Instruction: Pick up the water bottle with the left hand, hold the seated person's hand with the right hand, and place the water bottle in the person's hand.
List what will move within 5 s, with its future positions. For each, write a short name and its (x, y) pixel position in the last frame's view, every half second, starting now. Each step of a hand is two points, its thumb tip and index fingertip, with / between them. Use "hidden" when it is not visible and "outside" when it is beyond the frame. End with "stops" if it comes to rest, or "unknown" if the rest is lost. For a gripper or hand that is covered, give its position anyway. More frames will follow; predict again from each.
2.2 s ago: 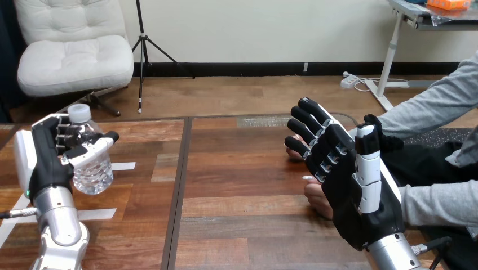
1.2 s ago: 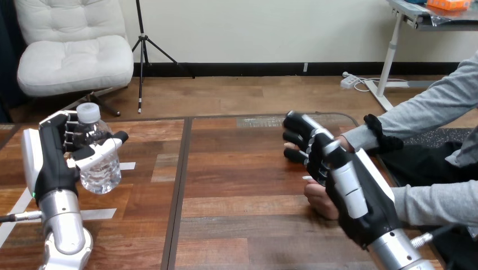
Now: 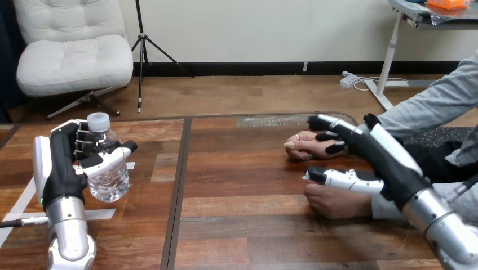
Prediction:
right robot hand: (309, 173)/(311, 120) (320, 160)/(320, 111) (329, 161)/(332, 117) (333, 170)/(340, 128) (337, 175)/(344, 135) (339, 178)/(346, 139) (340, 184)/(346, 145) (343, 192)/(348, 150) (351, 195)/(357, 151) (356, 202)/(362, 153) (362, 207)/(366, 154)

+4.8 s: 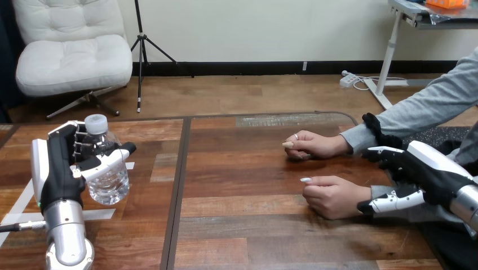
right robot hand: (359, 207)/(364, 154) (365, 207)/(368, 154) (367, 206)/(367, 151) (370, 214)/(368, 157) (373, 222)/(367, 168) (371, 225)/(366, 172) (372, 230)/(365, 176) (372, 233)/(365, 180) (373, 231)/(367, 179) (375, 228)/(370, 178) (376, 225)/(370, 176)
human hand (nearer) on the right: (301, 180)/(308, 190) (301, 180)/(308, 190) (300, 180)/(307, 190) (301, 180)/(308, 190) (302, 180)/(308, 190) (302, 180)/(308, 190) (302, 180)/(308, 191) (301, 180)/(308, 191) (297, 183)/(305, 193) (294, 186)/(302, 195) (291, 191)/(299, 198)

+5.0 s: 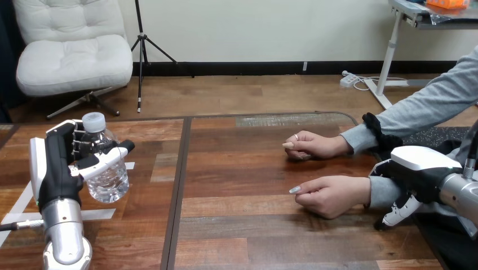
right robot hand: (376, 225)/(370, 176) (381, 222)/(372, 175) (378, 220)/(372, 174) (371, 215)/(368, 170) (369, 210)/(367, 166) (367, 206)/(366, 164) (367, 204)/(367, 163) (368, 207)/(368, 164) (367, 207)/(368, 163) stops
human hand (nearer) on the right: (291, 191)/(299, 198) (289, 191)/(298, 199) (289, 191)/(297, 199) (288, 192)/(297, 199) (285, 191)/(294, 198) (283, 183)/(293, 192) (283, 175)/(291, 185) (284, 174)/(291, 185) (285, 170)/(283, 180) (286, 164)/(272, 182) (287, 164)/(275, 189)

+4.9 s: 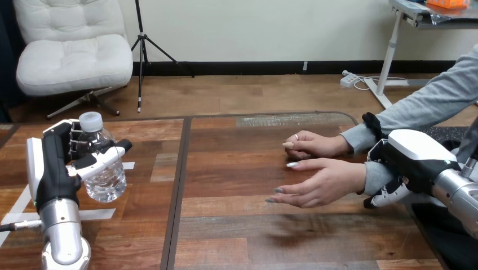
clear water bottle with white cap: (101, 158) (101, 158) (101, 158) (101, 158) (102, 158) (102, 158) (102, 158) (102, 158) (105, 155) (114, 154) (124, 154)
left robot hand: (128, 144)/(99, 128) (128, 144)/(99, 128) (129, 144)/(99, 128) (129, 144)/(99, 128) (129, 144)/(99, 128) (130, 144)/(99, 128) (130, 144)/(99, 128) (130, 143)/(100, 127) (133, 141)/(102, 124) (142, 140)/(111, 123) (152, 141)/(122, 123)
right robot hand: (365, 204)/(367, 160) (365, 203)/(367, 160) (365, 201)/(367, 158) (364, 199)/(367, 156) (362, 196)/(366, 154) (358, 192)/(362, 151) (355, 192)/(359, 149) (353, 192)/(357, 149) (350, 193)/(354, 149) (345, 193)/(349, 150) (341, 193)/(345, 150)
human hand (nearer) on the right: (287, 165)/(275, 190) (285, 163)/(273, 186) (285, 160)/(272, 184) (284, 158)/(271, 181) (284, 154)/(270, 175) (280, 151)/(264, 171) (277, 150)/(260, 169) (274, 150)/(258, 169) (272, 152)/(255, 170) (267, 154)/(251, 172) (264, 153)/(247, 171)

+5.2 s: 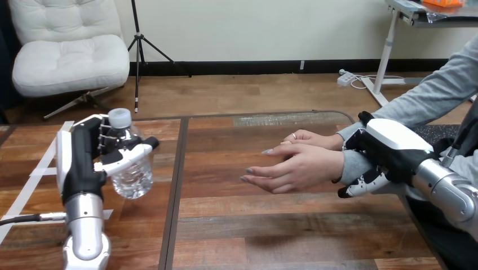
clear water bottle with white cap: (128, 154) (142, 153) (157, 151) (171, 146) (183, 139) (195, 138) (208, 138) (220, 138) (233, 139) (243, 141) (247, 141)
left robot hand: (155, 142)/(126, 123) (170, 141)/(141, 121) (184, 139)/(155, 119) (197, 135)/(170, 113) (209, 129)/(182, 105) (222, 129)/(195, 105) (235, 129)/(208, 105) (247, 129)/(221, 104) (261, 131)/(235, 106) (271, 133)/(245, 107) (275, 134)/(249, 107)
right robot hand: (340, 193)/(344, 150) (336, 194)/(340, 150) (333, 194)/(337, 150) (329, 195)/(333, 150) (328, 195)/(332, 149) (327, 194)/(331, 149) stops
human hand (nearer) on the right: (263, 152)/(246, 170) (259, 153)/(242, 171) (255, 153)/(238, 172) (251, 153)/(233, 173) (250, 152)/(231, 174) (250, 150)/(231, 174) (249, 149)/(231, 174) (249, 147)/(232, 174) (251, 148)/(231, 176) (254, 149)/(229, 176) (256, 149)/(229, 173)

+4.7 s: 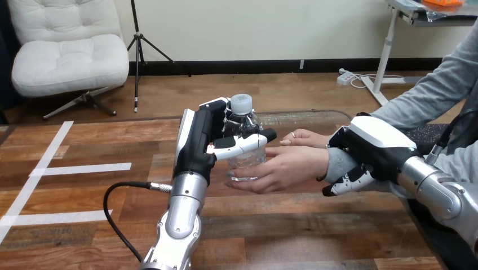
clear water bottle with white cap: (245, 141) (248, 140) (250, 140) (252, 139) (253, 139) (254, 139) (256, 136) stops
left robot hand: (273, 134)/(246, 107) (276, 134)/(250, 107) (279, 134)/(253, 106) (281, 134)/(255, 106) (283, 134)/(256, 106) (283, 134)/(256, 106) (287, 137)/(256, 107) (288, 129)/(255, 101) (275, 118)/(251, 94) (262, 110)/(245, 91) (246, 102)/(235, 87)
human hand (nearer) on the right: (255, 149)/(228, 174) (257, 149)/(230, 173) (258, 149)/(233, 171) (259, 148)/(235, 169) (260, 148)/(236, 169) (261, 148)/(237, 169) (261, 147)/(237, 166) stops

